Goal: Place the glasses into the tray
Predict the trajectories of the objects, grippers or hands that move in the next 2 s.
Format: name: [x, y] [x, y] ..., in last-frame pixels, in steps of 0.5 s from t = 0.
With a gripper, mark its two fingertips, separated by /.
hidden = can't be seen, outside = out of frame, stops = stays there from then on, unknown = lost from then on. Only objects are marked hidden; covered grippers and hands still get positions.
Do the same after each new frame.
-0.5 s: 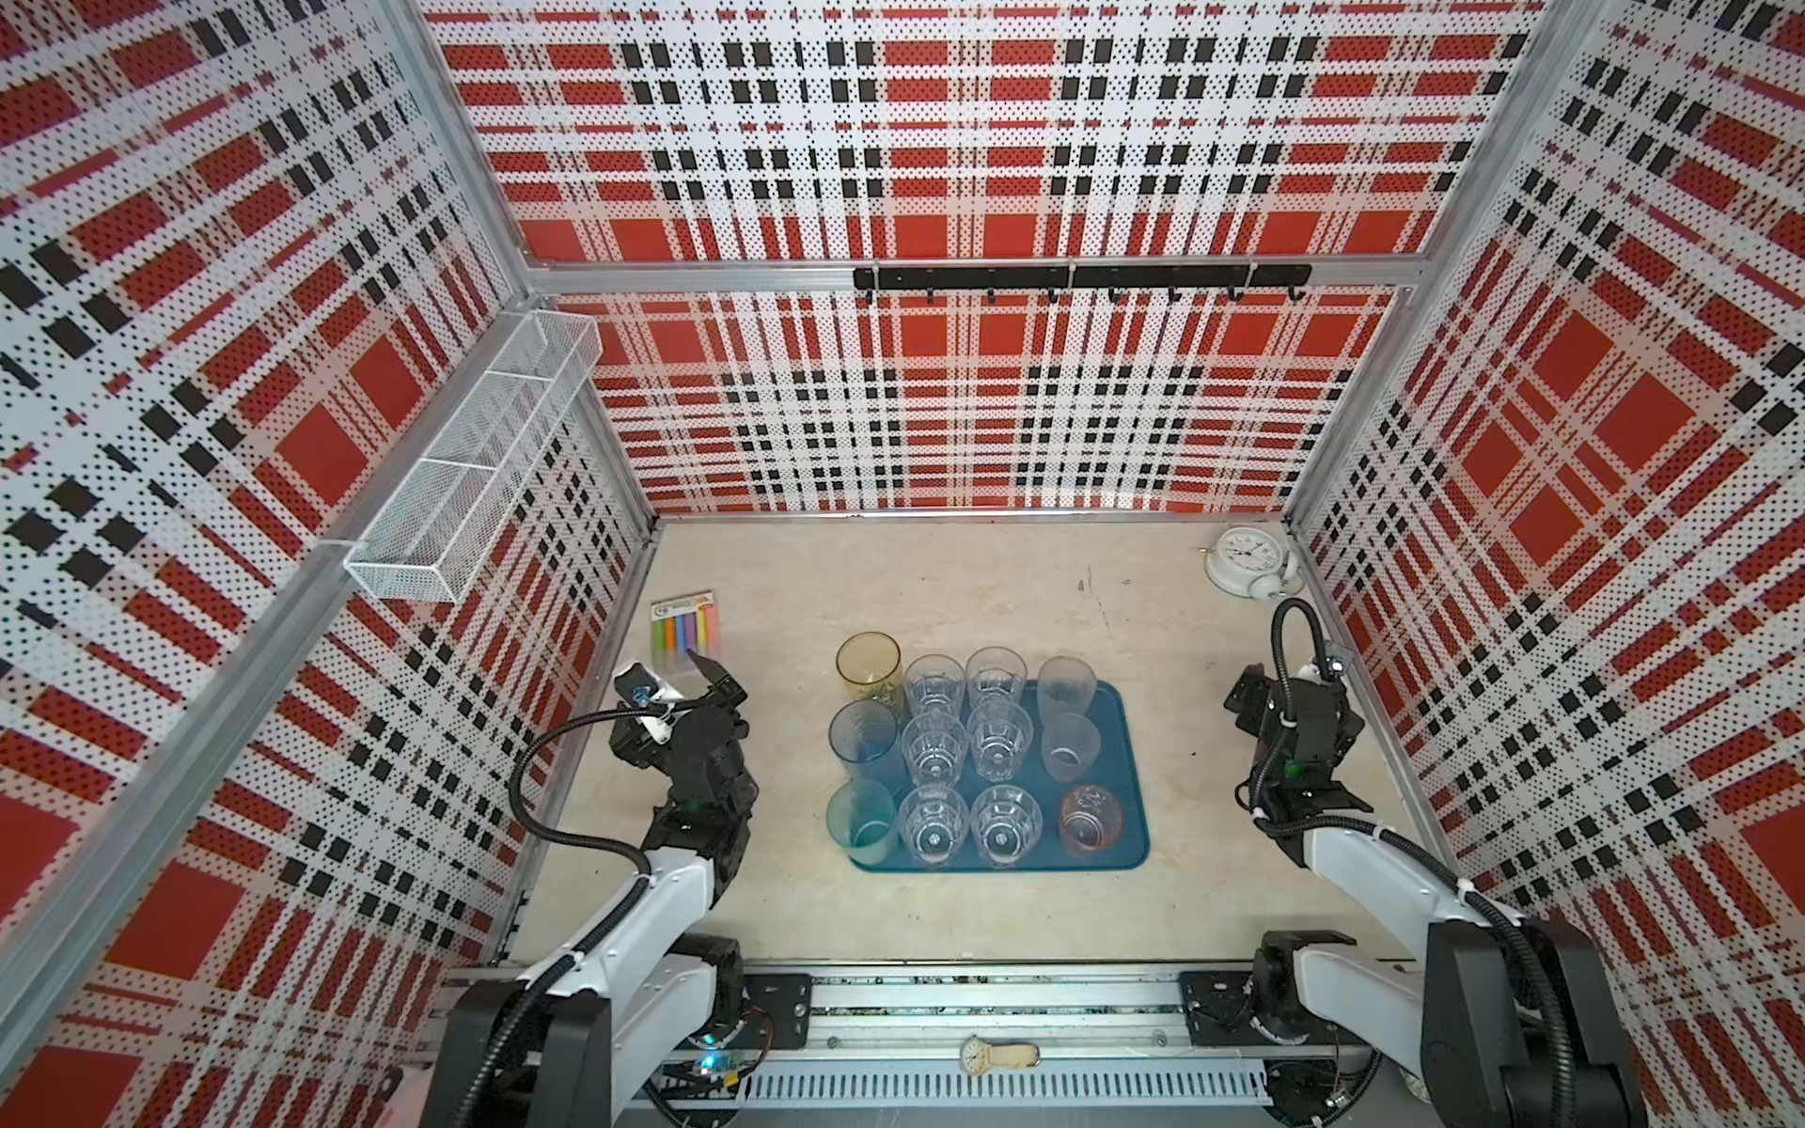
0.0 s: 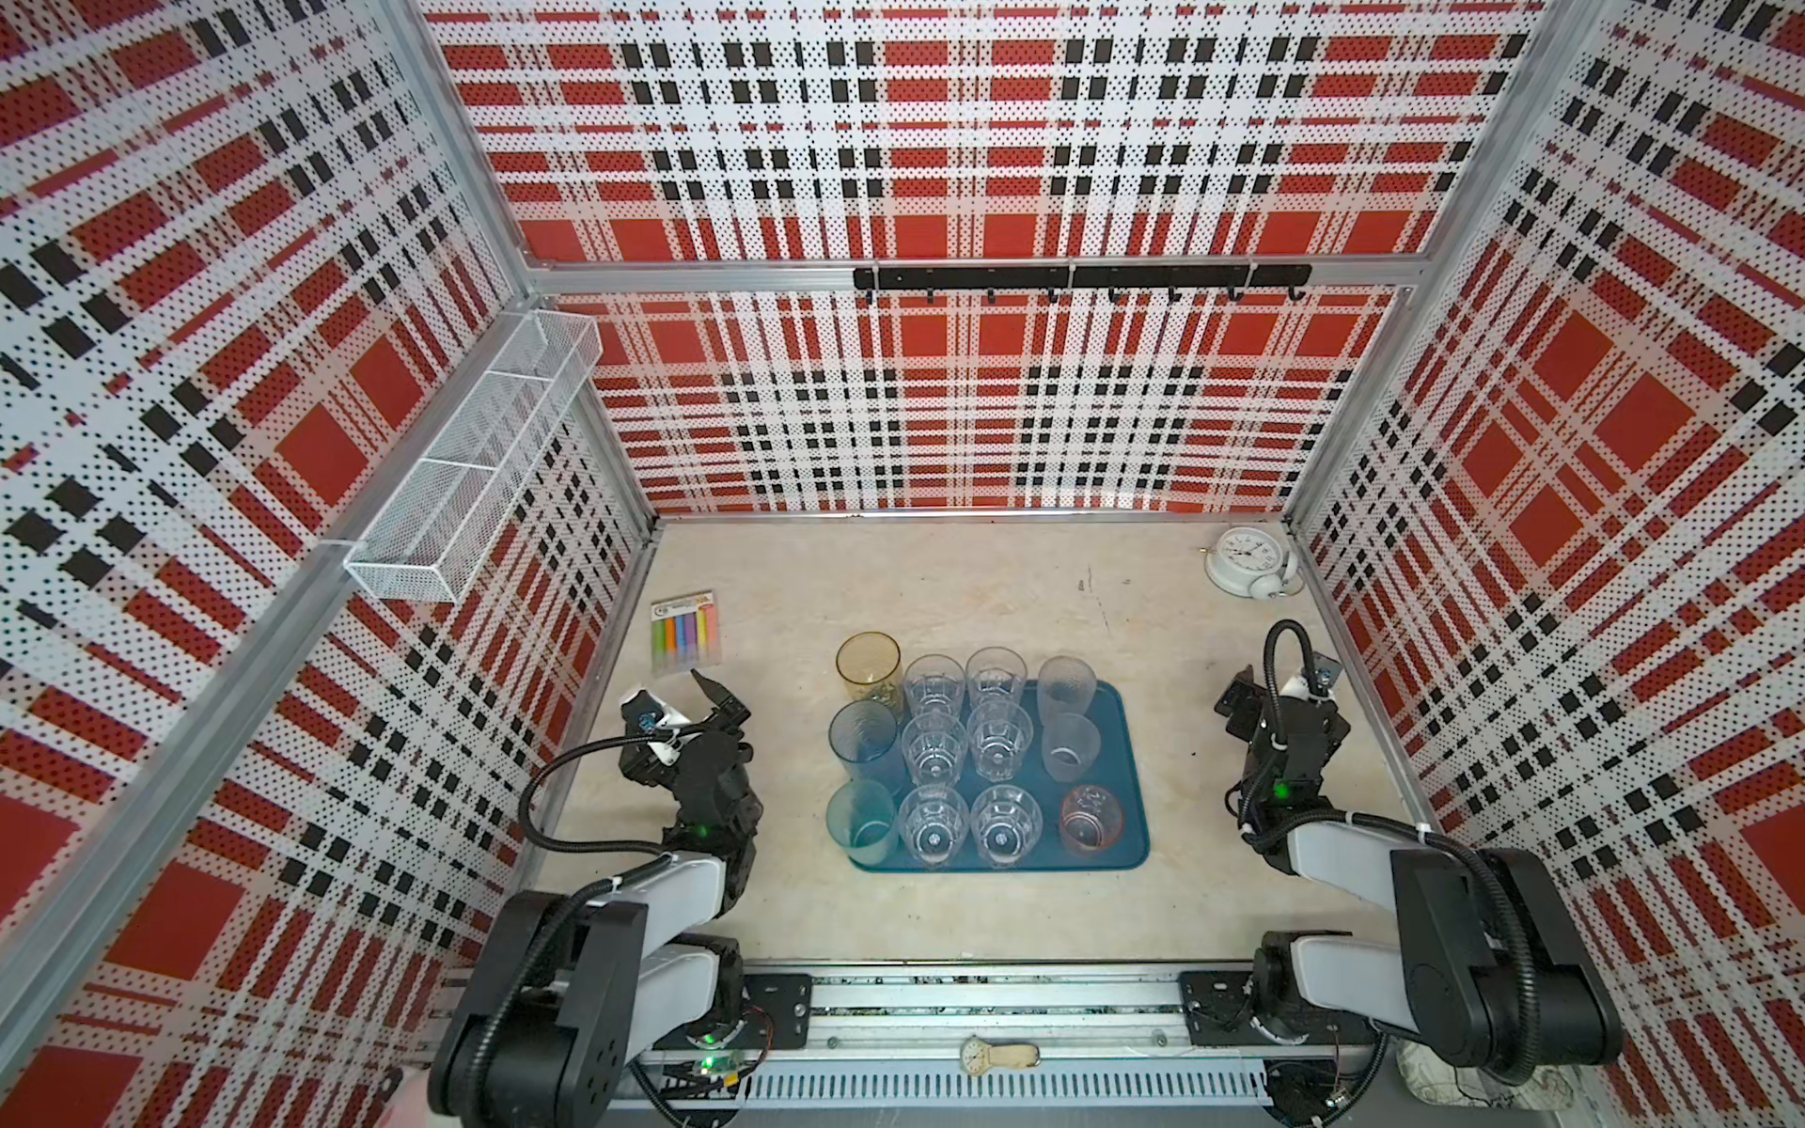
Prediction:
robot's left gripper: [630, 725]/[693, 675] [623, 719]/[687, 669] [627, 712]/[692, 666] [655, 686]/[725, 653] [661, 681]/[731, 653]
robot's right gripper: [1249, 670]/[1318, 701] [1239, 661]/[1308, 688] [1222, 655]/[1294, 675] [1203, 656]/[1275, 669] [1203, 653]/[1276, 666]

